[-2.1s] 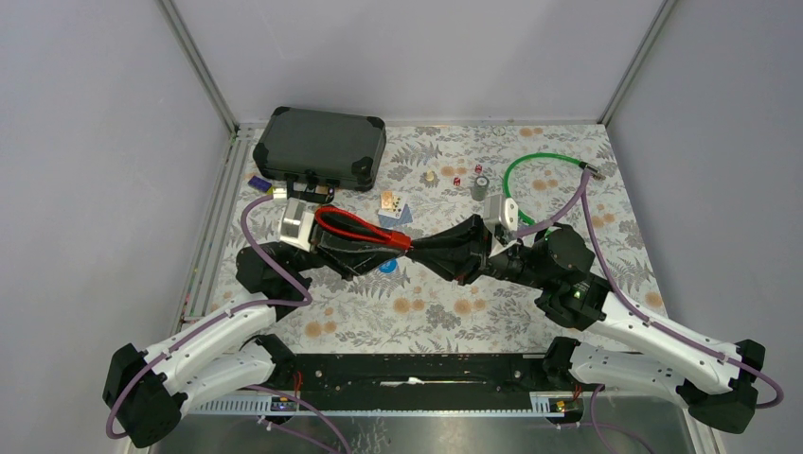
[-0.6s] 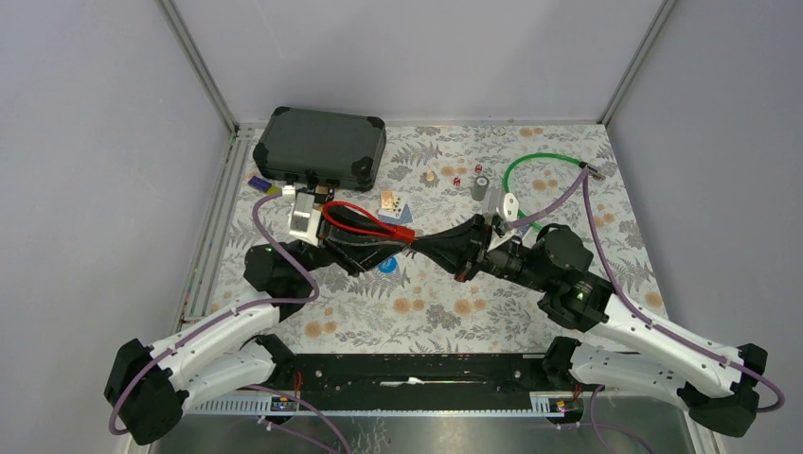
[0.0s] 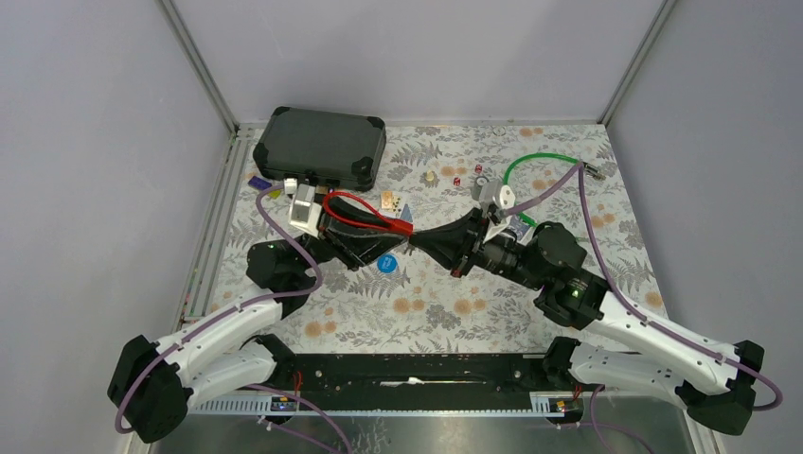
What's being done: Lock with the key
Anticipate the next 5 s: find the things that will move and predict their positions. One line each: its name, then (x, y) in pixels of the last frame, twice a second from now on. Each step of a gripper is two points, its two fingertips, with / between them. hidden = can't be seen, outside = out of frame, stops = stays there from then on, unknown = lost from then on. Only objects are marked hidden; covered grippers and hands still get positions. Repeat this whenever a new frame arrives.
red cable lock: (368, 214) (355, 213) (359, 209) (382, 205) (366, 241) (359, 267) stops
small bunch of keys: (409, 245) (419, 238) (438, 247) (465, 272) hidden (477, 299) stops
robot's left gripper: (406, 226)/(405, 233) (395, 224)/(394, 232) (399, 211)/(399, 217) (398, 225)/(403, 227) (376, 257)/(381, 257) (370, 279)/(375, 278) (364, 286)/(383, 280) (343, 265)/(374, 255) (313, 232)/(346, 218) (308, 232)/(341, 219) (311, 224)/(336, 211)
robot's right gripper: (410, 235)/(410, 235) (417, 229)/(417, 229) (438, 224)/(438, 224) (463, 261)/(463, 261) (473, 287)/(478, 287) (470, 285)/(487, 283) (470, 279)/(487, 278) (466, 264)/(490, 262) (450, 250)/(483, 247) stops

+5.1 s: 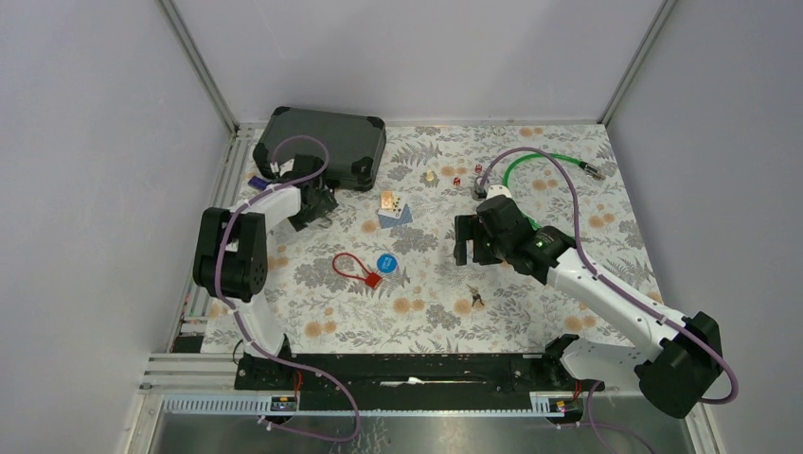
robot's left gripper: (306, 225)/(328, 210) (307, 217)/(327, 201) (312, 213)/(326, 203) (321, 224)/(336, 216) (319, 243)/(338, 234) (312, 219)/(334, 209) (312, 212)/(336, 202) (315, 214)/(332, 206) (318, 216)/(336, 207) (327, 220)/(340, 215) (346, 223)/(353, 221)

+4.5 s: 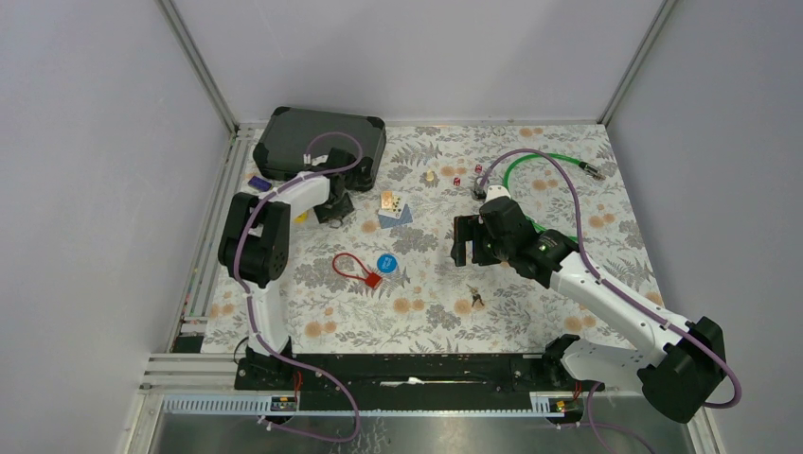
brass padlock: (333, 218) hidden hidden (376, 238) (376, 238) (375, 239) (374, 238) (374, 236) (379, 232) (387, 231) (415, 249)
robot's left gripper: (328, 221)/(341, 215) (347, 223)/(354, 221) (378, 236)/(384, 236) (366, 234)/(390, 232) (357, 234)/(385, 227) (364, 236)/(389, 228) (365, 239)/(385, 234) (370, 236)/(382, 233) (364, 234)/(376, 233) (396, 220)/(408, 224) (413, 249)/(418, 259)
robot's right gripper: (453, 253)/(484, 249) (453, 253)/(484, 249) (453, 252)/(484, 248) (453, 252)/(484, 248) (453, 252)/(484, 248) (453, 252)/(484, 248) (453, 253)/(484, 249) (454, 254)/(484, 250) (451, 251)/(480, 245) (451, 242)/(478, 229) (448, 285)/(458, 247)

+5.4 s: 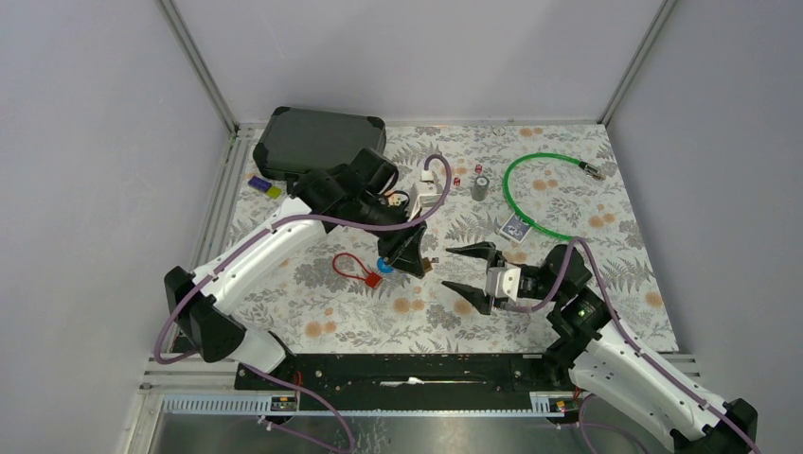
brass padlock: (424, 263) (430, 265) (421, 254) (411, 243) (418, 244) hidden hidden hidden (433, 232) stops
robot's left gripper: (422, 264)/(425, 274) (431, 271)/(433, 280) (414, 245)/(419, 258) (409, 239)/(411, 256) (415, 240)/(417, 257) (420, 242)/(421, 259) (418, 238)/(419, 255) (414, 213)/(424, 259) (406, 207)/(419, 254) (415, 215)/(424, 263) (425, 227)/(429, 273)
robot's right gripper: (441, 281)/(445, 250) (436, 282)/(437, 257) (444, 250)/(458, 219) (417, 237)/(434, 227) (413, 242)/(424, 238) (412, 243)/(419, 242) (413, 245)/(419, 244) (431, 241)/(433, 240) stops

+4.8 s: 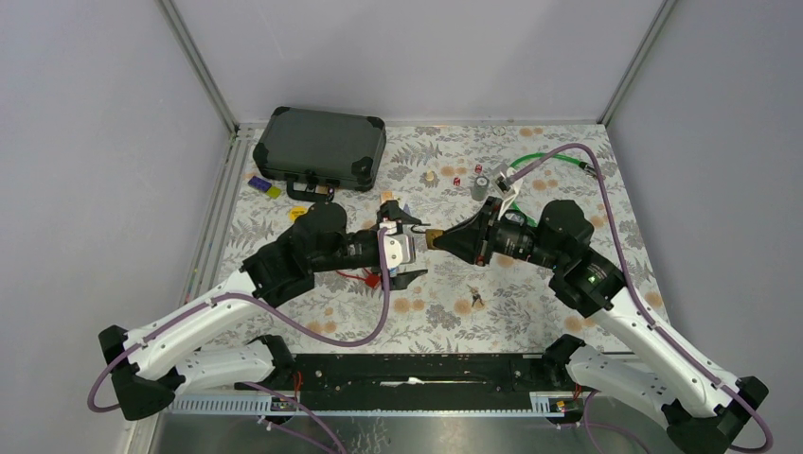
brass padlock: (430, 236) (433, 242) (438, 250) (445, 256) (446, 260) (441, 258) (440, 256) (437, 258) (434, 260) (431, 260) (425, 266)
robot's left gripper: (422, 223)/(428, 270) (427, 238)/(429, 270) (429, 250)/(430, 253) (434, 256)/(434, 258) (430, 263)/(430, 264) (428, 262)/(428, 264) (430, 264)/(430, 265) (432, 266)/(432, 267) (430, 270)/(430, 271) stops
robot's right gripper: (434, 239)/(436, 237) (438, 240)/(439, 237) (446, 252)/(447, 248) (452, 256)/(454, 252) (450, 261)/(450, 256) (444, 258)/(445, 254) (442, 257)/(443, 252) (439, 258)/(440, 253) (436, 261)/(437, 256) (433, 262)/(433, 258) (427, 267)/(427, 263)

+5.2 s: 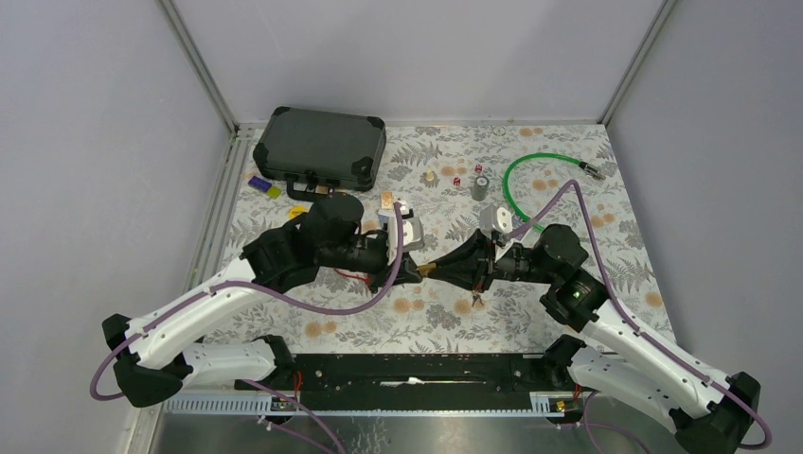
brass padlock: (423, 270) (431, 266) (438, 261) (441, 262) (444, 264) (446, 266) (444, 265) (443, 265) (436, 268) (430, 272) (432, 273)
robot's left gripper: (427, 280)/(427, 281) (432, 272)/(432, 286) (414, 240)/(417, 270) (425, 249)/(427, 273) (438, 260)/(438, 270) (436, 269)/(436, 270) (436, 263)/(436, 272) (438, 267)/(438, 269) (425, 261)/(425, 263) (423, 272)/(423, 273) (425, 273)/(425, 274)
robot's right gripper: (425, 271)/(425, 267) (434, 268)/(434, 263) (442, 266)/(444, 262) (447, 262)/(448, 257) (448, 265)/(448, 260) (450, 268)/(451, 263) (447, 268)/(448, 263) (444, 268)/(445, 263) (456, 276)/(458, 255) (451, 273)/(454, 254) (447, 277)/(449, 260)

